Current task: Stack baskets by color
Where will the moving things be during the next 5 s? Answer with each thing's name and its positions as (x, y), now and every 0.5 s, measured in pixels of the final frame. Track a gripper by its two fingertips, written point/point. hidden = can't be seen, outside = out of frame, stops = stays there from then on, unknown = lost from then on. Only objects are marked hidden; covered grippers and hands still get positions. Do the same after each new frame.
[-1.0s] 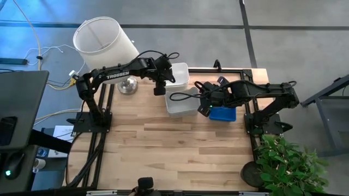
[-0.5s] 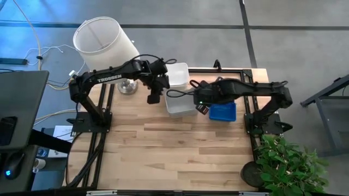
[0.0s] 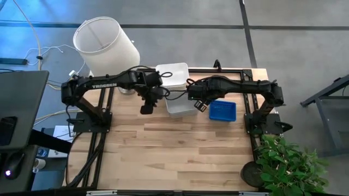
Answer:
gray plastic basket: (182, 102) (182, 102) (182, 102) (179, 101) (174, 101) (171, 100) stops
robot's left gripper: (157, 103)/(156, 106) (151, 106)/(151, 110) (147, 110)/(147, 113) (149, 113)/(149, 116) (150, 112)/(149, 116) (151, 112)/(151, 115) (151, 112)/(151, 115) (152, 116)/(152, 119) (149, 116)/(149, 119) (144, 115)/(143, 119) (141, 113)/(140, 117)
robot's right gripper: (206, 97)/(210, 93) (210, 99)/(213, 95) (209, 100)/(212, 97) (201, 105)/(204, 101) (195, 103)/(198, 100) (190, 96)/(193, 92) (191, 93)/(194, 89) (197, 94)/(199, 89) (204, 98)/(207, 94) (212, 99)/(214, 95) (215, 102)/(217, 98)

